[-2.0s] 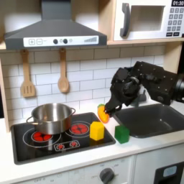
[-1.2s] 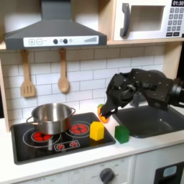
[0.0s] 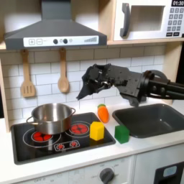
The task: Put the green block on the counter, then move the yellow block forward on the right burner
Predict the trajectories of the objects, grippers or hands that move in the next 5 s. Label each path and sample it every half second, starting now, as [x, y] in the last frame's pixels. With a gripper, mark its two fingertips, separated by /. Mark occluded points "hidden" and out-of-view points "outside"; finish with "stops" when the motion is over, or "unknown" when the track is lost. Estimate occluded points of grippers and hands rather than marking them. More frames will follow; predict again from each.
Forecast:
gripper: [84, 89]/[84, 89] [81, 80]/[81, 80] [81, 72]/[81, 72] [75, 69]/[75, 69] [71, 64]/[71, 64] [72, 62]/[72, 62] [74, 59]/[74, 59] [71, 60]/[71, 60] [56, 53]/[56, 53] [59, 52]/[59, 52] [64, 53]/[64, 53]

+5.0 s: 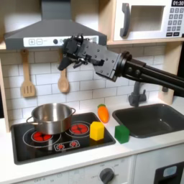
gripper: [64, 53]/[64, 53] [65, 50]/[65, 50] [66, 48]/[66, 48] [62, 48]/[62, 48] [58, 50]/[58, 50] [59, 50]/[59, 50] [69, 47]/[69, 47] [72, 58]/[72, 58] [75, 69]/[75, 69] [80, 79]/[80, 79] [86, 89]/[86, 89]

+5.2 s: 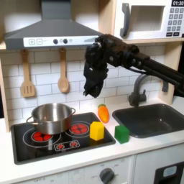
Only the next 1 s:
gripper: [90, 93]/[90, 93] [97, 97]/[97, 97] [101, 106]/[101, 106]

